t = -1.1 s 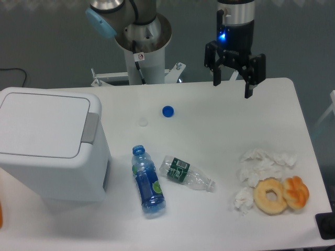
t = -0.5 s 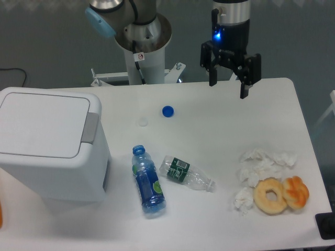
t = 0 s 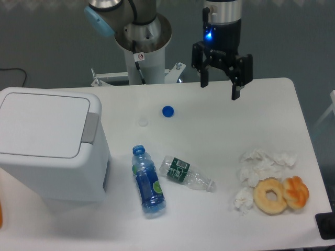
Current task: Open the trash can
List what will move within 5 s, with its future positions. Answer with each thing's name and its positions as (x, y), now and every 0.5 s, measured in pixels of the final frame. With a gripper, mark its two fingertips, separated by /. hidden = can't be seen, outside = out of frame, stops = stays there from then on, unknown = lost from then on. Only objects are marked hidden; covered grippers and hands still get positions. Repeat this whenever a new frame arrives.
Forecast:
gripper: (238, 97)/(209, 85) (222, 102)/(188, 92) (210, 105)/(172, 96) (189, 113)/(150, 102) (174, 123)/(135, 111) (160, 126)/(120, 114) (142, 133)/(103, 119) (137, 136)/(100, 122) (133, 139)/(96, 124) (131, 141)/(95, 126) (128, 143)/(92, 128)

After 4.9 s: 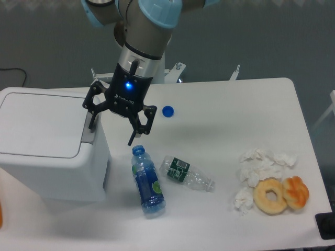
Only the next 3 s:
white trash can lid: (42, 125) (42, 125) (5, 102) (4, 111) stops
gripper: (128, 143)/(92, 128) (128, 145)/(93, 129) (128, 145)/(93, 129) (132, 144)/(96, 129) (162, 139)/(122, 127) (187, 140)/(149, 128) (210, 138)/(177, 126)

